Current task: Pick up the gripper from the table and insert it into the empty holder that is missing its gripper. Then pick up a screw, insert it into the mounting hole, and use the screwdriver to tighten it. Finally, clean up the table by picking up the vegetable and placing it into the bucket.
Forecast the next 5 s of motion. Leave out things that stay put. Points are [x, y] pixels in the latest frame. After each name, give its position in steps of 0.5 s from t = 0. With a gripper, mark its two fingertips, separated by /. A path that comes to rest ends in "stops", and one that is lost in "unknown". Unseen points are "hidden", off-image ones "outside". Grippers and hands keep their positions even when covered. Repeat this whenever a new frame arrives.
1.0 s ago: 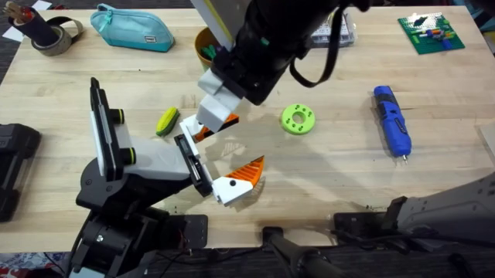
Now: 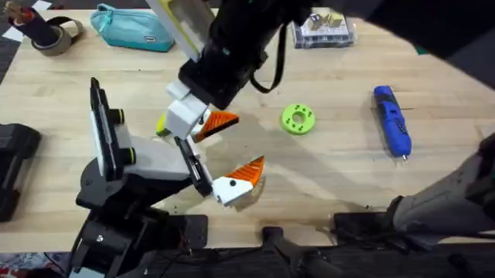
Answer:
right gripper: [178, 134]/[184, 137] [182, 131]/[187, 133] [184, 129]/[189, 130] [188, 131]/[193, 133] [187, 127]/[193, 128] [189, 124]/[194, 126] stops

